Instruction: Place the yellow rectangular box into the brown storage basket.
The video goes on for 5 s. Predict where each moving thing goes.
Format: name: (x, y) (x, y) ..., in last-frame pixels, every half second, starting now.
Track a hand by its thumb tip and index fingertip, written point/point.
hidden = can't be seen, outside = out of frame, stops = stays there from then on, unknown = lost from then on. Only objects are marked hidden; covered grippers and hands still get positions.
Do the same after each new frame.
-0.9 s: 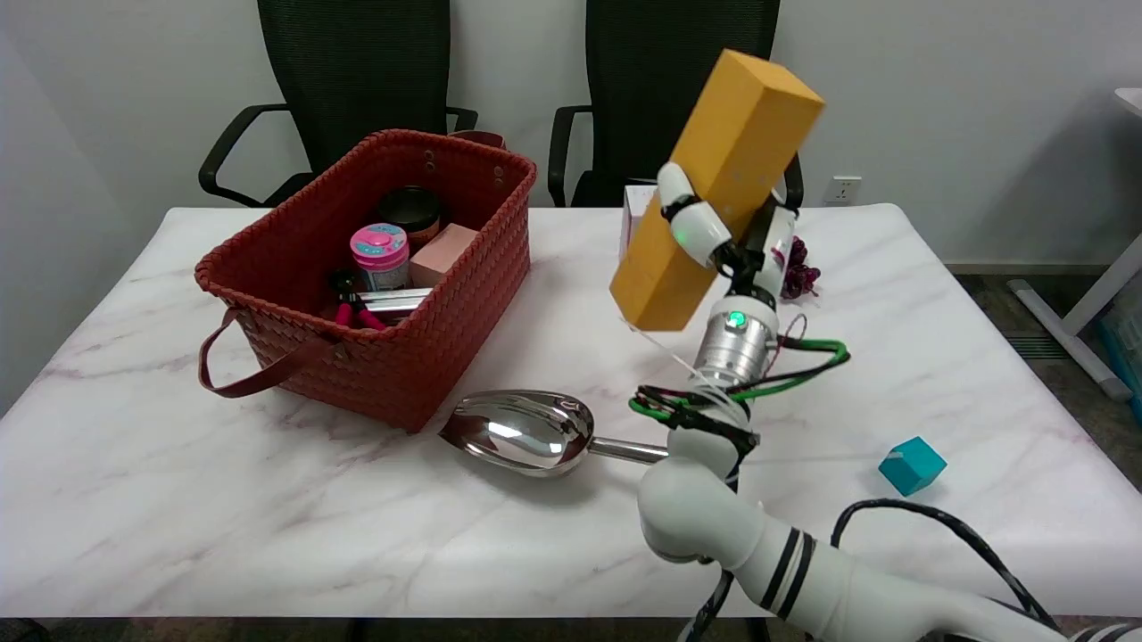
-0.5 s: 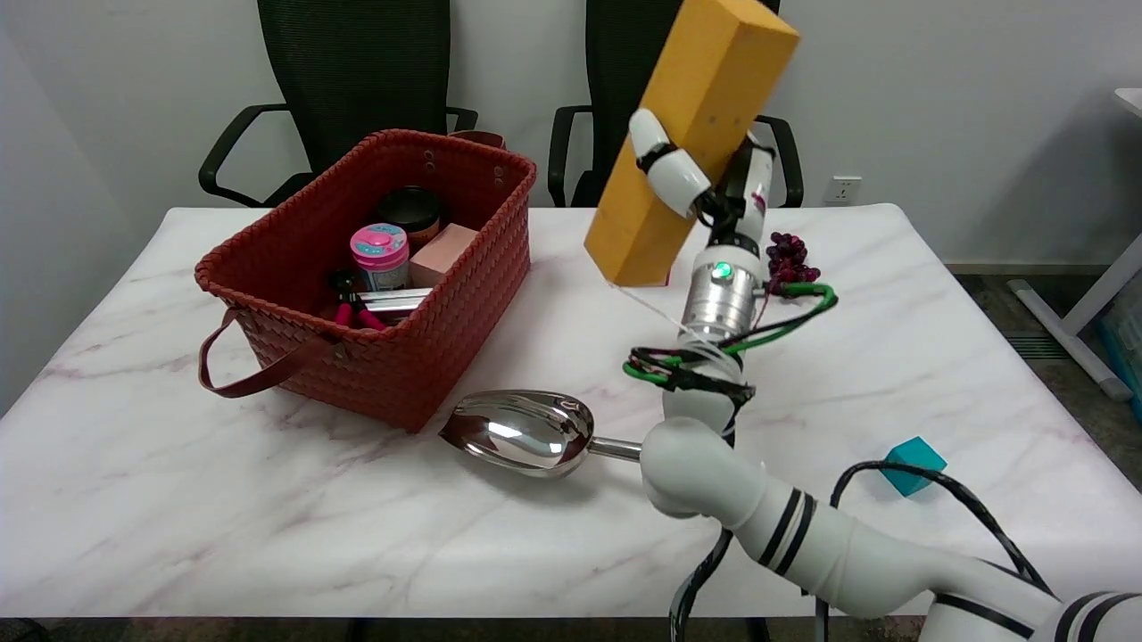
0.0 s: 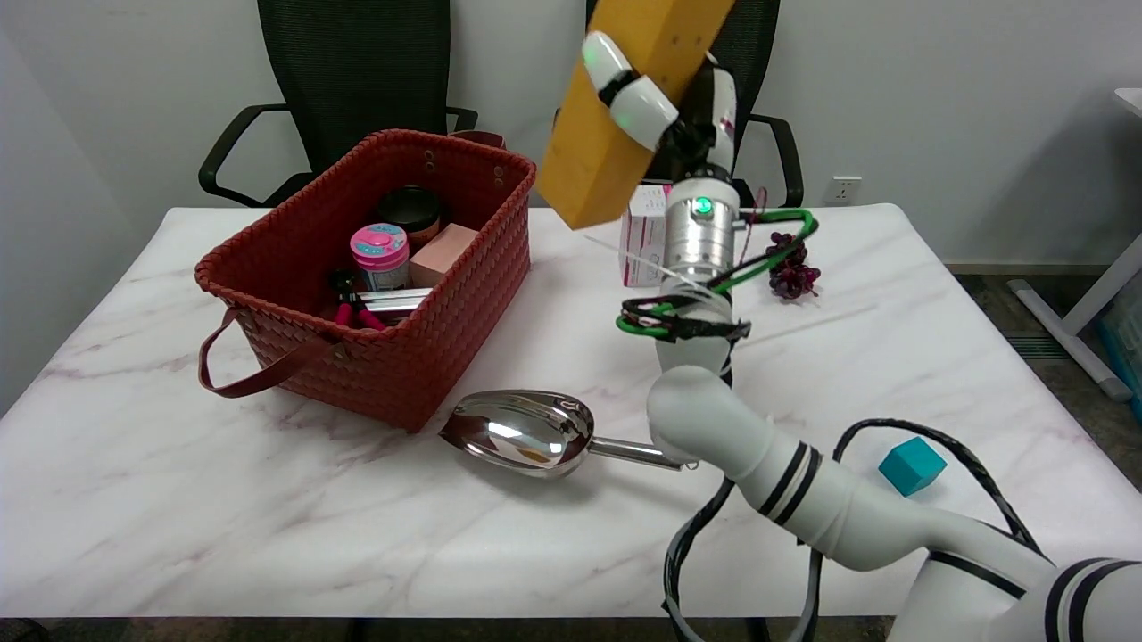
yellow rectangular box: (637, 68) (550, 36) (469, 36) (410, 55) (352, 75) (329, 118) (319, 155) (332, 218) (347, 254) stops
white five-fingered robot hand: (596, 41)/(673, 12) (501, 0)/(582, 0) (414, 15)/(480, 0) (368, 66)/(407, 15) (325, 119)/(337, 30) (314, 171)/(312, 79) (310, 210)/(298, 117) (318, 255)/(281, 77) (328, 276)/(281, 59) (342, 235)/(315, 12) (441, 169)/(477, 0)

